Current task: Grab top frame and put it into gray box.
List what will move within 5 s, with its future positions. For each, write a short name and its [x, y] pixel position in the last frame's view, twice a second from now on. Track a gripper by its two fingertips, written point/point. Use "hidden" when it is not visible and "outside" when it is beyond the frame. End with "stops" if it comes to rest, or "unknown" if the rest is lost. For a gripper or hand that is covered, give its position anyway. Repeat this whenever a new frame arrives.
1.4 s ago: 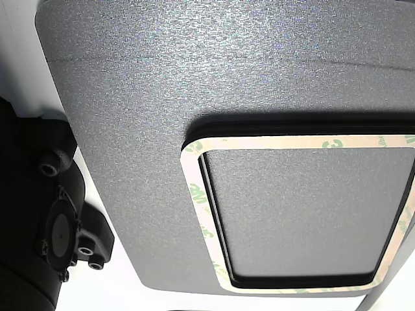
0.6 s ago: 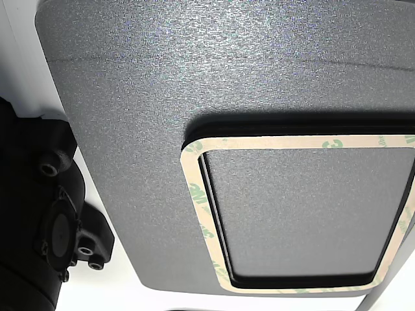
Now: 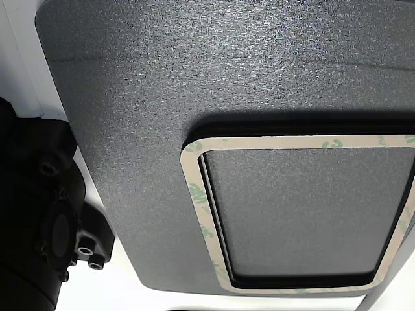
black frame with adhesive backing: [303, 215] [303, 215] [303, 215] [303, 215] [303, 215] [303, 215] [303, 215] [303, 215] [303, 215] [303, 221] [300, 237]
black robot gripper: outside outside outside outside outside outside [401, 208]/[414, 217] [402, 200]/[414, 209] [399, 195]/[414, 203] [398, 199]/[414, 205] [404, 215]/[414, 219]

